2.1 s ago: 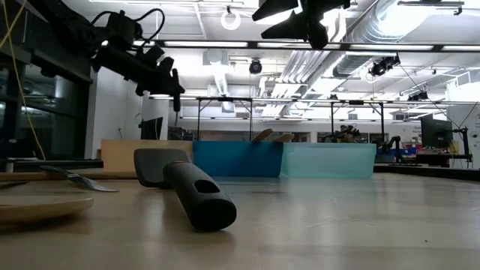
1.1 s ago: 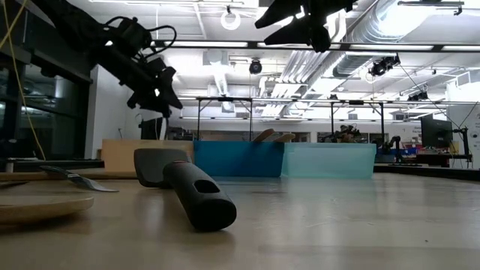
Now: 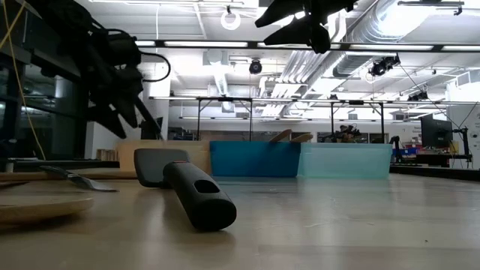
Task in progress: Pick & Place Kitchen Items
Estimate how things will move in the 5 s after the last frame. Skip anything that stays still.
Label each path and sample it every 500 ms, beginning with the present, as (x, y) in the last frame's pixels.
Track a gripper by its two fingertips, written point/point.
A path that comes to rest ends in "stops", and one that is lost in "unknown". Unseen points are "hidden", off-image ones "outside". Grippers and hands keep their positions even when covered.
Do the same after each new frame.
black plastic utensil: (158, 135) (148, 144) (145, 148) stops
robot's left gripper: (122, 136)/(133, 127) (103, 133)/(116, 122) (102, 120)/(116, 109) (104, 101)/(119, 89) (93, 85)/(108, 71) (88, 86)/(79, 70) (95, 118)/(65, 112) (87, 125)/(54, 120) (98, 133)/(59, 131) (88, 160)/(45, 162) (85, 174)/(41, 178)
robot's right gripper: (258, 25)/(265, 41) (259, 26)/(266, 42) (263, 33)/(269, 49) (266, 27)/(270, 47) (276, 29)/(278, 51) (280, 27)/(280, 50) (304, 45)/(304, 66) (346, 20)/(343, 44) (362, 0)/(354, 31) (358, 0)/(351, 30) (357, 1)/(350, 31)

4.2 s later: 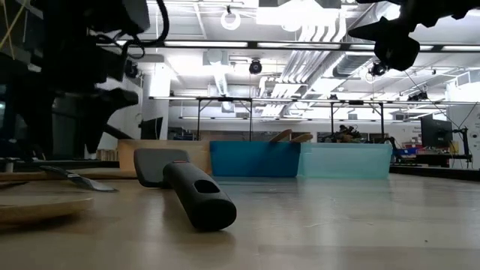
metal fork: (77, 178) (77, 178) (77, 178) (77, 178) (76, 179) (73, 179) (75, 179) (73, 171) (110, 124) (146, 77) (187, 24)
robot's left gripper: (89, 148)/(47, 148) (87, 167)/(44, 170) (84, 175)/(40, 179) (79, 176)/(41, 180) (68, 178)/(48, 179) (60, 178)/(55, 178) (58, 178)/(53, 179) (64, 167)/(59, 167) (72, 141)/(67, 141) (119, 94)/(115, 93) (194, 23)/(191, 22)

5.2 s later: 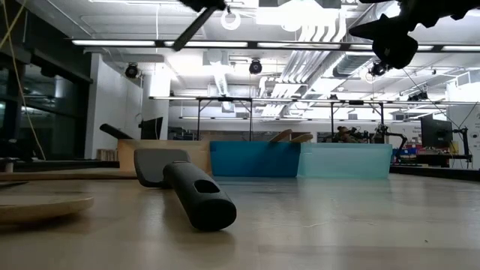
metal fork: (204, 16) (244, 3) (265, 3) (282, 3) (281, 4) (282, 3) (293, 13) (307, 29) (319, 66) (322, 111) (329, 143)
robot's left gripper: (221, 4)/(220, 2) outside outside outside outside outside outside outside (228, 13)/(231, 10) (207, 53)/(209, 54) (207, 65)/(208, 64)
robot's right gripper: (361, 1)/(352, 30) (347, 12)/(344, 37) outside/(315, 14) outside/(294, 3) outside outside outside (298, 27)/(298, 32) (315, 73)/(318, 76) (318, 120)/(321, 122) (330, 154)/(334, 155)

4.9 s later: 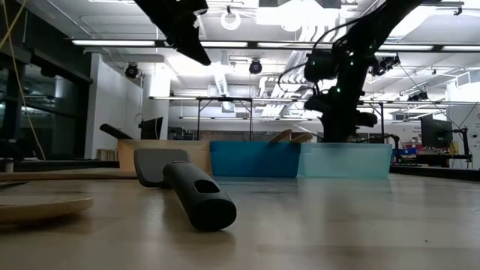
metal fork: (327, 140) (335, 156) (339, 160) (341, 166) (342, 170) stops
robot's left gripper: (207, 64)/(208, 64) (208, 64)/(208, 63) (205, 67)/(206, 66) (205, 67)/(205, 66) (204, 68)/(204, 67) (204, 68)/(204, 67) (197, 74)/(196, 73) (172, 74)/(167, 68) (149, 62)/(140, 52) (108, 42)/(89, 30) (51, 71)/(18, 63)
robot's right gripper: (329, 150)/(332, 151) (334, 165)/(338, 165) (337, 165)/(340, 166) (343, 172)/(346, 172) (343, 176)/(346, 176) (341, 175)/(346, 175) (326, 139)/(331, 141) (321, 99)/(324, 103) (323, 86)/(325, 94) (352, 63)/(344, 79) (378, 40)/(365, 63)

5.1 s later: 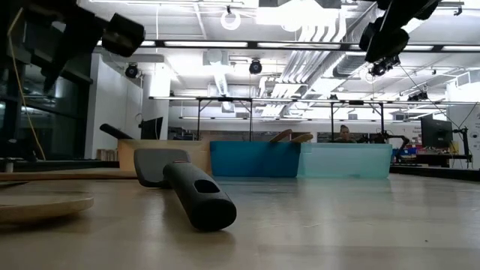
metal table knife: (5, 186) (5, 186) (6, 187) (6, 187) (2, 188) (1, 158) (104, 74) (203, 23) (255, 10) (268, 8) (275, 5)
robot's left gripper: (44, 82)/(2, 72) outside outside outside outside outside (82, 65)/(76, 63) (228, 5)/(227, 4) outside outside outside
robot's right gripper: (385, 34)/(371, 60) (401, 24)/(386, 53) (383, 19)/(374, 49) (379, 21)/(373, 50) (378, 21)/(373, 50) (384, 19)/(375, 49) (385, 23)/(369, 48) (364, 22)/(346, 42) outside outside outside

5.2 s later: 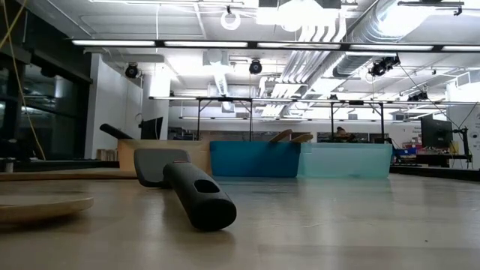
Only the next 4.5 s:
metal table knife: (278, 4) (278, 4) (279, 4) (297, 15) (320, 30) (315, 63) (311, 85) (309, 114) (317, 138) (317, 154)
robot's left gripper: outside outside outside outside outside (211, 22)/(211, 22) (190, 31)/(190, 31) (183, 34)/(183, 34) stops
robot's right gripper: outside outside outside outside outside/(301, 4) (300, 51)/(302, 55) (300, 85)/(303, 86) (303, 118)/(307, 118) (308, 141)/(312, 142) (311, 153)/(315, 153)

